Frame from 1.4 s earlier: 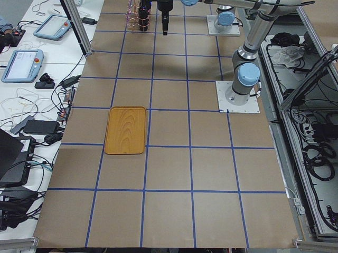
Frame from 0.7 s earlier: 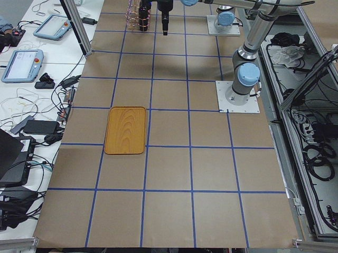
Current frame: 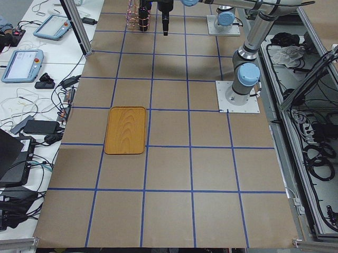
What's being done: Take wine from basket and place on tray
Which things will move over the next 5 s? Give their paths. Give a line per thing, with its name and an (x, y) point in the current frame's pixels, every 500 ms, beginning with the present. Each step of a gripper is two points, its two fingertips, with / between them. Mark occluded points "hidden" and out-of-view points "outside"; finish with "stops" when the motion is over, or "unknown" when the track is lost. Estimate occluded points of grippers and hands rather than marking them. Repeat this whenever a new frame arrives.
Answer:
dark wine bottle: (144, 8) (146, 5) (147, 2) (151, 6) (156, 12) (160, 23) (164, 37) (167, 51) (168, 53) stops
robot's left gripper: (166, 35)/(166, 25) (166, 35)/(166, 25) (166, 35)/(166, 25) (166, 35)/(166, 25) (166, 35)/(166, 25) (165, 39)/(166, 28) (164, 44)/(165, 33) (163, 51)/(165, 40) (164, 51)/(165, 39) (164, 51)/(165, 39) (165, 46)/(165, 34)
robot's right gripper: outside outside outside outside outside (160, 13)/(161, 11) (165, 31)/(166, 28) (168, 40)/(169, 37) (170, 45)/(171, 42) (166, 40)/(169, 34) (156, 18)/(158, 12)

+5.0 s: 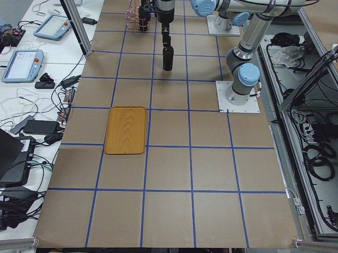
robot's left gripper: (165, 46)/(165, 34) (167, 36)/(166, 25) (165, 39)/(165, 30) (165, 42)/(165, 33) (167, 45)/(167, 36) (167, 45)/(167, 36) (169, 44)/(168, 35) (170, 46)/(169, 36) (169, 46)/(168, 36) (169, 45)/(168, 39) (168, 44)/(168, 41)
robot's right gripper: (156, 18)/(158, 12) (148, 1)/outside outside outside outside stops

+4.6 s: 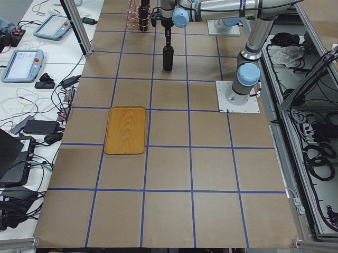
dark wine bottle: (168, 56) (167, 53) (165, 51) (154, 66) (141, 85) (130, 103) (127, 114) stops
robot's left gripper: (169, 45)/(168, 40) (168, 44)/(168, 41) (165, 38)/(165, 35) (155, 41)/(156, 37) (143, 71)/(144, 66) (126, 95)/(127, 91) (123, 107)/(125, 102) (124, 109)/(126, 104) (124, 108)/(128, 95) (133, 85)/(136, 71) (143, 49)/(145, 38)

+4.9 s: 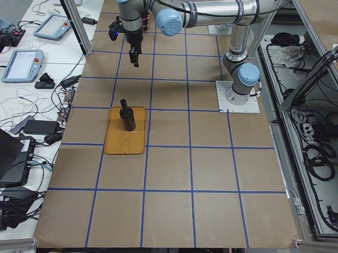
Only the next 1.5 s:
robot's left gripper: (140, 57)/(142, 46) (150, 37)/(152, 27) (154, 36)/(154, 26) (155, 36)/(155, 26)

